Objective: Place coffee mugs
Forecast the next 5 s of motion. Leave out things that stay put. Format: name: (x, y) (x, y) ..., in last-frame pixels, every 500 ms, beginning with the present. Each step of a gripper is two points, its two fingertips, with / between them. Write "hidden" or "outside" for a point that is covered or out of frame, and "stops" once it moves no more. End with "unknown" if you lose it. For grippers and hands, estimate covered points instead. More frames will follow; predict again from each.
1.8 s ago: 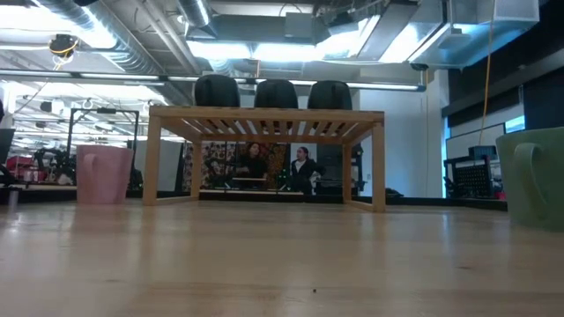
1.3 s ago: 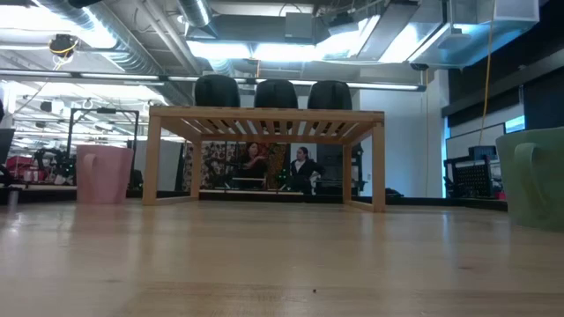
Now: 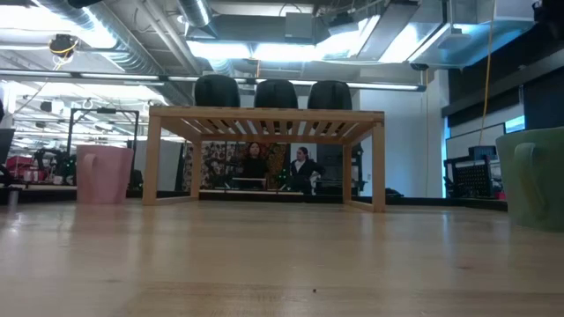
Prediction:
lavender gray mug: hidden (523, 119) (402, 166) (398, 172) (397, 173) (397, 173) (397, 173) (397, 173) (395, 173) (353, 116) (318, 55)
robot's right gripper: outside (513, 70)/(513, 71) (379, 138)/(379, 138) (376, 159)/(380, 160) (387, 60)/(413, 73) (389, 52)/(418, 65) (424, 88)/(452, 99) (415, 142)/(443, 145) (428, 163)/(435, 163) (399, 96)/(403, 96) (303, 26)/(306, 27)

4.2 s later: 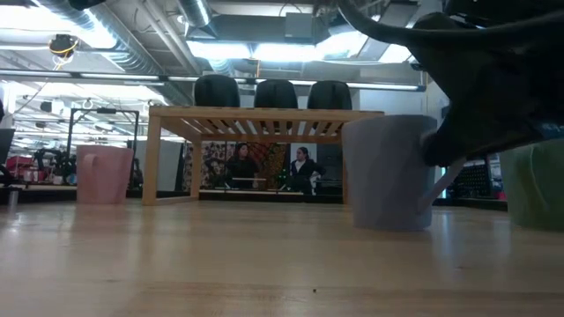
lavender gray mug: (393, 173) (326, 77) (313, 40) (335, 58) (344, 80) (344, 85) stops
robot's right gripper: (427, 161)/(431, 162) (348, 61)/(352, 62) (311, 16)/(314, 17) (353, 51)/(356, 51) (349, 71)/(351, 71) (347, 77)/(349, 77) (338, 78)/(353, 80) (339, 59)/(365, 62) outside/(391, 14) (483, 82)/(555, 85) (445, 130)/(498, 136)

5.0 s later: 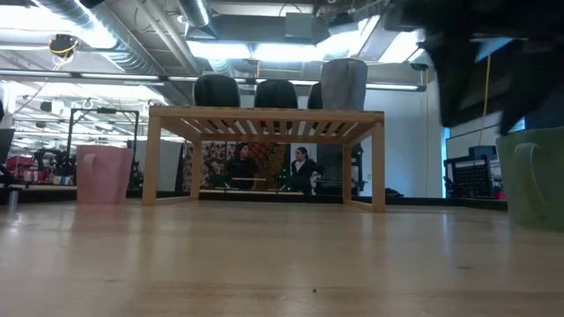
green mug: (543, 179) (551, 179) (559, 179) (559, 179) (559, 179) (524, 157) (436, 104) (327, 62) (305, 65) (284, 68) (278, 74)
robot's right gripper: (445, 130)/(498, 136) (456, 169)/(494, 162) outside outside outside outside (549, 151)/(554, 151) (350, 71)/(353, 72) (267, 54)/(270, 55) (277, 63)/(279, 64) (281, 71)/(283, 72)

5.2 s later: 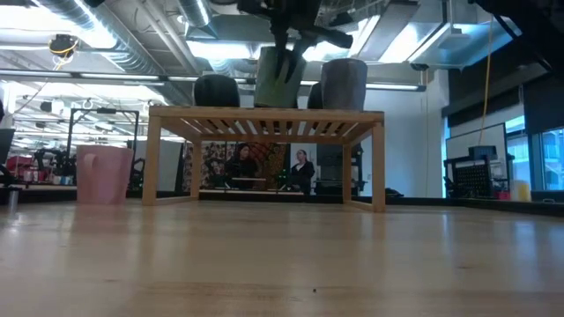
robot's left gripper: outside outside outside outside (105, 37)/(101, 28) (115, 89)/(115, 87) (119, 121)/(120, 121) (107, 149)/(107, 150) (109, 149)/(110, 150) (113, 151)/(113, 152) (114, 162)/(113, 163)
robot's right gripper: (280, 79)/(282, 79) (277, 83)/(283, 85) (266, 77)/(285, 83) (263, 41)/(287, 51) outside outside/(354, 16) outside/(358, 12) outside/(368, 21) stops

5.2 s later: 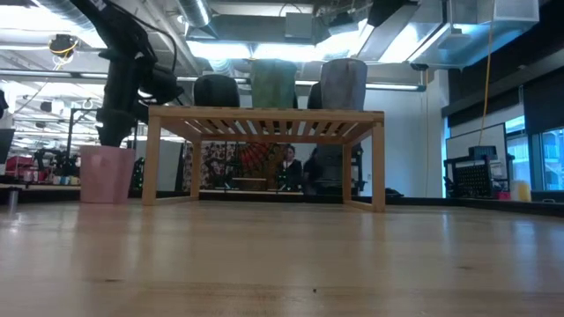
pink mug: (107, 174) (100, 139) (115, 102) (130, 65) (141, 45) (149, 49) (157, 53) (158, 43) (195, 43) (211, 69) (214, 82)
robot's left gripper: (113, 162)/(113, 162) (105, 125)/(105, 125) (99, 70)/(99, 69) (117, 43)/(117, 42) (140, 52)/(141, 51) (144, 56)/(145, 55) (143, 56)/(144, 55) (139, 53)/(143, 47) outside outside outside
robot's right gripper: outside/(371, 23) outside/(366, 21) outside outside outside/(181, 7) (158, 34)/(180, 37) (164, 36)/(172, 37) (168, 33)/(170, 34) (205, 15)/(207, 15) (211, 49)/(214, 49) (211, 67)/(213, 67)

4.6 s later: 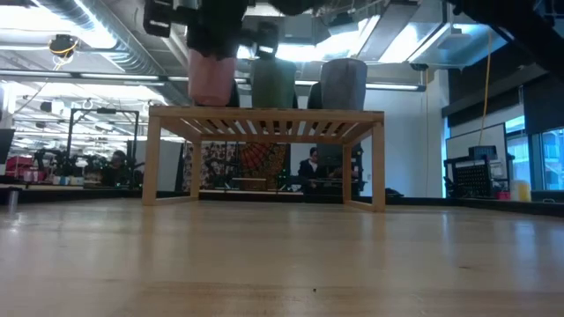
robot's left gripper: outside outside outside outside outside outside outside (159, 29)/(158, 27) (165, 47)/(165, 46) (140, 49)/(139, 49) unknown
robot's right gripper: (210, 54)/(213, 54) (211, 68)/(213, 69) (206, 74)/(210, 74) (201, 77)/(208, 79) (196, 49)/(220, 55) outside outside outside (400, 28)/(399, 30) (430, 57)/(429, 59) unknown

